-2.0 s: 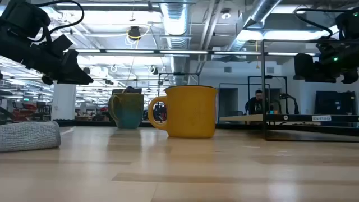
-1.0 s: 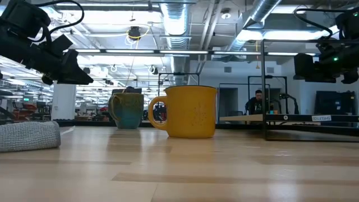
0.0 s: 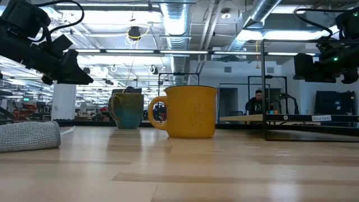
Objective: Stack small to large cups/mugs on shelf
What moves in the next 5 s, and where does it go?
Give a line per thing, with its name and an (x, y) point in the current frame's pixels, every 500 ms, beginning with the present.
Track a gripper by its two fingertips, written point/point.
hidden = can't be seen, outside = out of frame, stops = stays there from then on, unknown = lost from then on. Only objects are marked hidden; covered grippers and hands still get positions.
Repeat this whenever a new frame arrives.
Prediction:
robot's right gripper: (294, 78)/(306, 80) (294, 78)/(306, 80) (294, 78)/(306, 80) (294, 78)/(306, 80) (294, 78)/(306, 80) (294, 78)/(306, 81) (286, 48)/(295, 54) (291, 17)/(299, 23) outside/(283, 2) outside outside

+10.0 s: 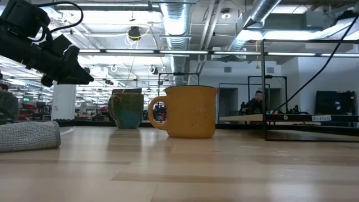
white mug: hidden hidden (270, 11) (271, 29) (283, 54) (292, 74) (291, 88) (292, 88) (296, 89) (300, 91) (296, 92)
robot's right gripper: outside outside (282, 14)/(282, 14) (283, 27)/(283, 27) (297, 49)/(297, 49) (290, 70)/(290, 70) (282, 82)/(282, 82) (281, 81)/(281, 81) (285, 87)/(285, 87) stops

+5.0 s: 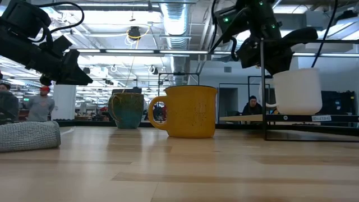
robot's right gripper: (283, 87)/(283, 87) (281, 87)/(281, 87) (282, 87)/(280, 87) (283, 87)/(277, 88) (286, 86)/(280, 87) (286, 86)/(280, 87) (287, 86)/(280, 87) (290, 82)/(276, 86) (264, 55)/(253, 59) (217, 29)/(218, 35) outside

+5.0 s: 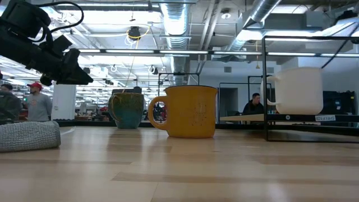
robot's left gripper: (88, 84)/(92, 82) (88, 83)/(92, 81) (89, 83)/(93, 81) (103, 55)/(103, 49) (113, 39)/(111, 32) (123, 46)/(123, 39) (124, 51)/(124, 40) (129, 59)/(128, 48) (148, 65)/(147, 54) (162, 84)/(165, 72) (158, 90)/(159, 80)
robot's right gripper: outside (258, 0)/(261, 8) (278, 11)/(280, 20) (287, 7)/(288, 16) (286, 7)/(288, 17) (286, 7)/(288, 17) (286, 7)/(288, 17) (285, 12)/(287, 20) stops

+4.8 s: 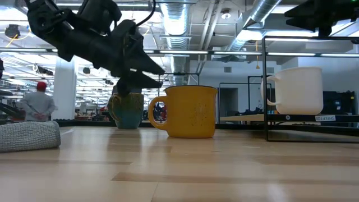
yellow mug: (188, 112) (188, 112) (188, 112) (188, 112) (188, 112) (189, 112) (190, 112) (190, 112) (189, 112) (192, 108) (202, 93)
robot's left gripper: (161, 86)/(163, 75) (154, 98)/(155, 92) (152, 97)/(155, 91) (153, 95)/(155, 90) (151, 98)/(153, 93) (162, 106)/(163, 101) (164, 107)/(167, 102) (164, 108)/(166, 104) (164, 107)/(165, 105) (168, 103)/(170, 102) (184, 84)/(186, 82)

